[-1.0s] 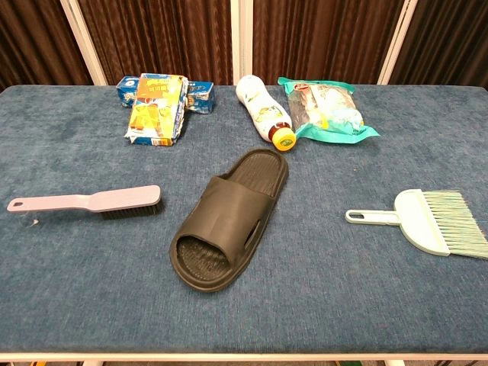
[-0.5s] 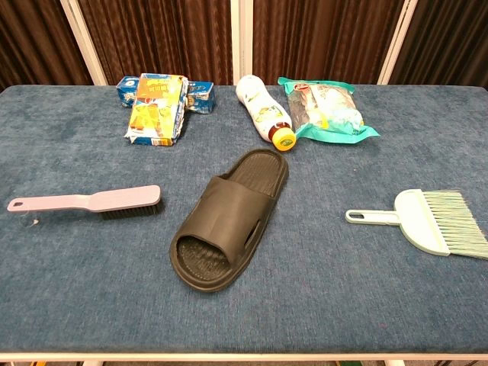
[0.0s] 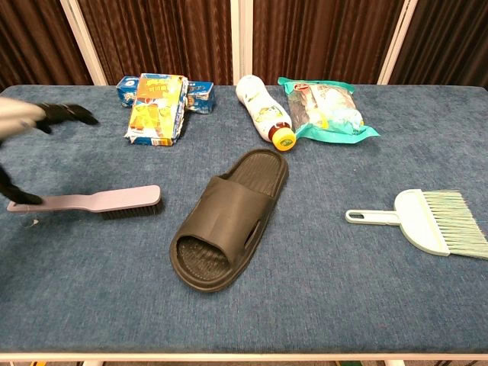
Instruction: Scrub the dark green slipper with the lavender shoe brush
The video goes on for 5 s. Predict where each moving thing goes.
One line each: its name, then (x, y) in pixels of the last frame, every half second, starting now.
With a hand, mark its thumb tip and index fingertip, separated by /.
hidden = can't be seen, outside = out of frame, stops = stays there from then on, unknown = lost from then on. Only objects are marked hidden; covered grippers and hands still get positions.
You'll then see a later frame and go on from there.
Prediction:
lavender shoe brush: (96, 202) (98, 203) (98, 202) (98, 202) (98, 202) (97, 203) (96, 200) (97, 145) (98, 101) (114, 157) (145, 177)
left robot hand: (40, 201)/(98, 123) (50, 211)/(102, 144) (38, 211)/(94, 146) (34, 217)/(68, 184) (34, 227)/(70, 191) (40, 237)/(73, 206) (63, 227)/(84, 207) (89, 169)/(98, 153) (96, 136)/(98, 118) (108, 180)/(115, 151) (135, 194)/(147, 166)
right robot hand: outside outside outside outside outside outside outside outside outside (387, 166)/(315, 98) (296, 180)/(228, 141)

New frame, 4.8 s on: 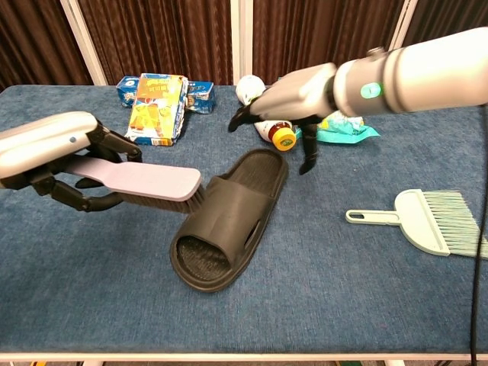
lavender shoe brush: (132, 181) (164, 171) (171, 175) (176, 183) (170, 196) (162, 205) (165, 196) (170, 196) (154, 197) (129, 167) (122, 177)
left robot hand: (121, 197)/(135, 169) (156, 188)/(165, 162) (161, 194)/(170, 173) (164, 202)/(174, 183) (156, 207)/(171, 184) (146, 211)/(165, 188) (151, 204)/(168, 181) (155, 204)/(172, 182) (139, 208)/(156, 184) (118, 177)/(123, 157) (106, 185)/(127, 144)
right robot hand: (300, 172)/(230, 130) (288, 191)/(223, 159) (284, 187)/(228, 160) (280, 184)/(231, 162) (280, 183)/(232, 161) (281, 184)/(233, 161) (280, 185)/(233, 162) (281, 184)/(234, 162) (285, 186)/(230, 158) (301, 159)/(236, 116) (369, 116)/(303, 50)

